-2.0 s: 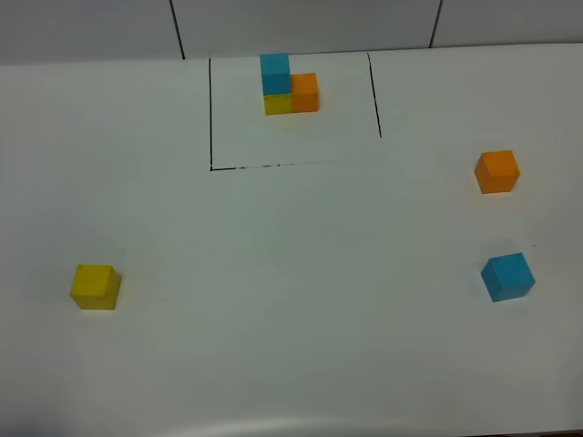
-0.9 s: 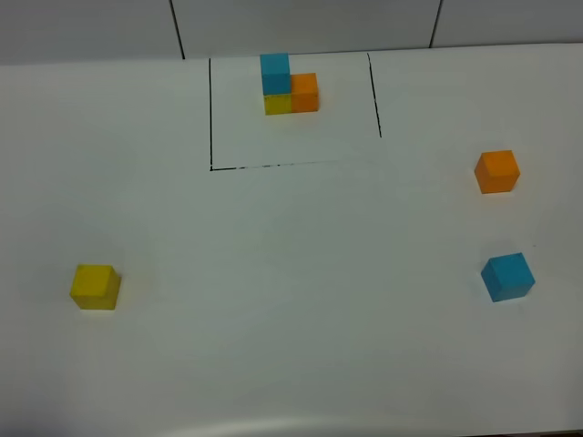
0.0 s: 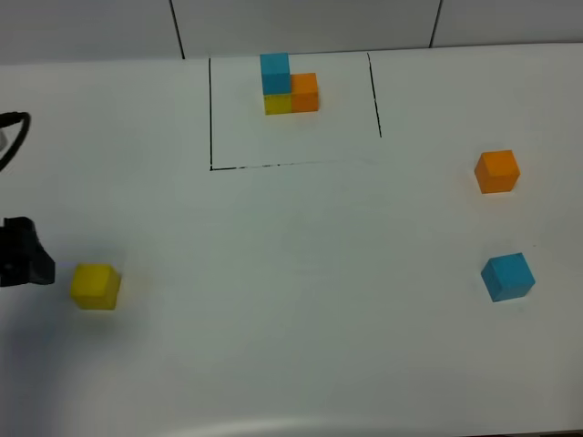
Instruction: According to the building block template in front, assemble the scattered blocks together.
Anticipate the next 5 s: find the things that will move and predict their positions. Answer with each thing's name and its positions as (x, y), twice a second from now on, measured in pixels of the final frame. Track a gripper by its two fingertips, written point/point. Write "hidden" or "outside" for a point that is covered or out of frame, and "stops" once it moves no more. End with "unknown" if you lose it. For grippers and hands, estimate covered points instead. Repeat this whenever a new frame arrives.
yellow cube: (96, 287) (96, 287) (97, 286) (99, 286) (119, 275) (194, 237) (266, 227) (286, 229) hidden hidden hidden
left gripper: (46, 281)/(0, 284) (108, 288)/(14, 288) (127, 288)/(46, 285) (123, 295)/(65, 289) (134, 292)/(98, 273) (199, 255)/(183, 233) (264, 244)/(262, 218) (282, 249)/(287, 218) (283, 249)/(290, 217) (285, 244)/(288, 211) (287, 239)/(285, 203)

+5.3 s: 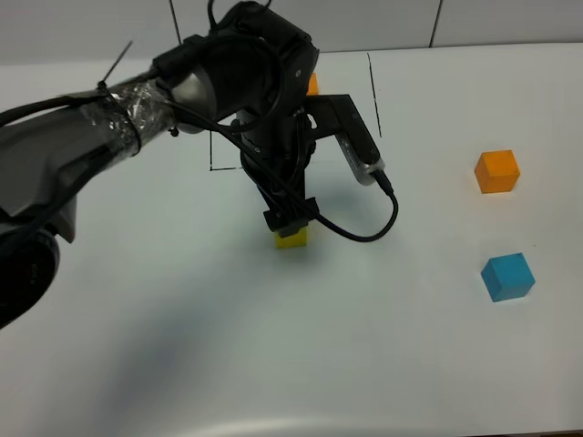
left gripper: (289, 235)/(283, 198) (211, 195)/(199, 183) (101, 188)/(94, 180) (26, 215)/(23, 205) outside outside outside outside outside outside outside

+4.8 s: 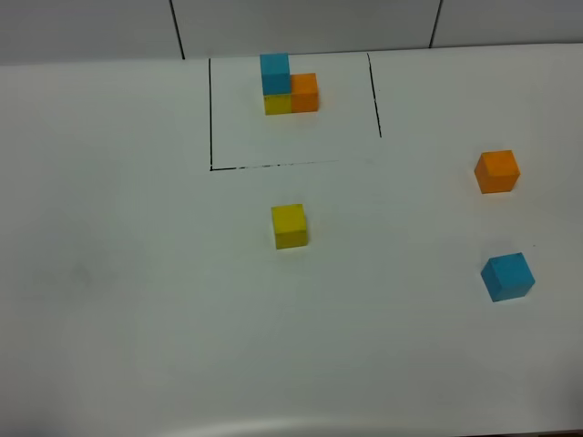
orange cube: (497, 172) (497, 172) (497, 172) (497, 172) (498, 171) (470, 186) (411, 210) (363, 217) (335, 221) (327, 223) (319, 223)
right gripper: outside outside (473, 172)/(538, 154) (469, 173)/(536, 160) (487, 182)/(522, 172) (470, 200)/(486, 177) (420, 226)/(420, 193) (374, 229)/(371, 198) (347, 233)/(342, 202) (339, 235)/(335, 204) (331, 236)/(327, 205)

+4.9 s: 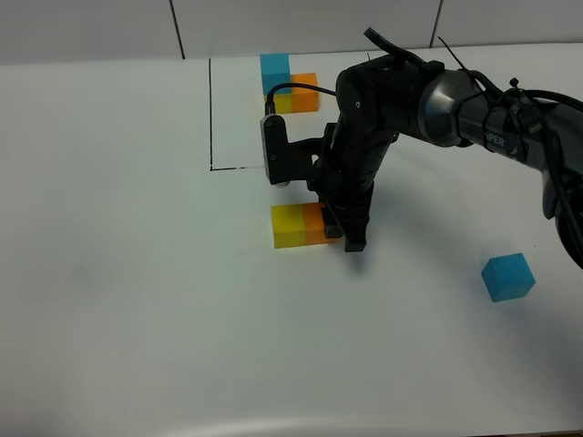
blue cube: (508, 277) (508, 277) (508, 277) (508, 277) (508, 277) (509, 277) (519, 278) (479, 231) (382, 194) (308, 196) (296, 207)
right gripper: (332, 236)/(328, 205) (329, 237)/(326, 206) (343, 239)/(342, 205) (396, 239)/(397, 207) (520, 263)/(495, 249) (497, 272)/(539, 252) (507, 282)/(542, 269) (475, 244)/(488, 221) (384, 212)/(384, 180) (309, 212)/(309, 180) (296, 222)/(296, 190)

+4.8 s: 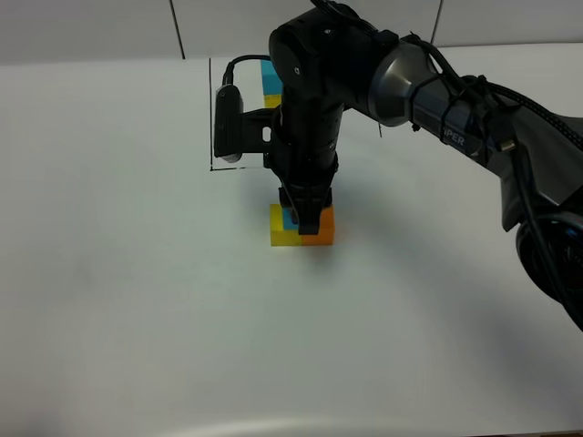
blue cube: (300, 207) (291, 207) (286, 211) stops
right gripper: (300, 222)/(300, 190) (291, 222)/(291, 190) (286, 226)/(286, 194) (286, 227)/(286, 195) (286, 227)/(286, 195) (285, 225)/(285, 194) (289, 223)/(288, 187) (295, 219)/(294, 178) (338, 209)/(342, 172) (422, 210)/(411, 186) (466, 188)/(444, 171)

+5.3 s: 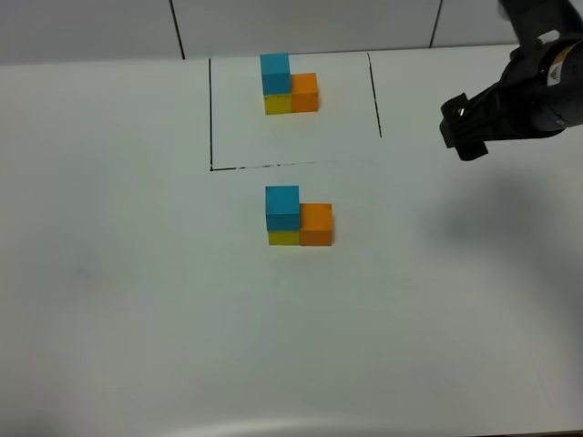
right gripper: (467, 157)/(448, 141) (528, 140)/(509, 121) outside outside outside outside outside outside outside outside outside

